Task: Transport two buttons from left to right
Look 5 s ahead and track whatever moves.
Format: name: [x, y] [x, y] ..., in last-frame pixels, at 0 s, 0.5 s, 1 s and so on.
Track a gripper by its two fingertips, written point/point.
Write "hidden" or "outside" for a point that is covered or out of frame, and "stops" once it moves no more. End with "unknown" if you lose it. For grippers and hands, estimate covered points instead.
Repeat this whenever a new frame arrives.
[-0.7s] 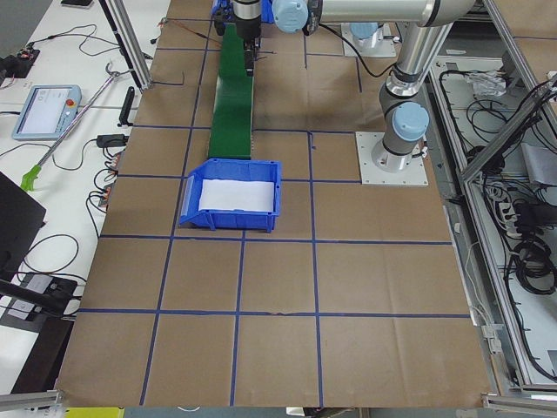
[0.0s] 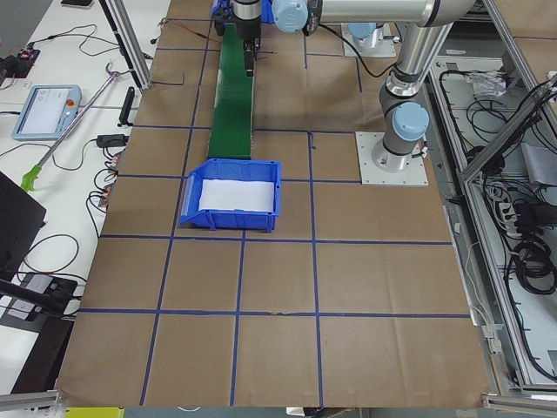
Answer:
robot's right gripper: outside outside [241, 3]/outside outside outside outside outside outside outside stops

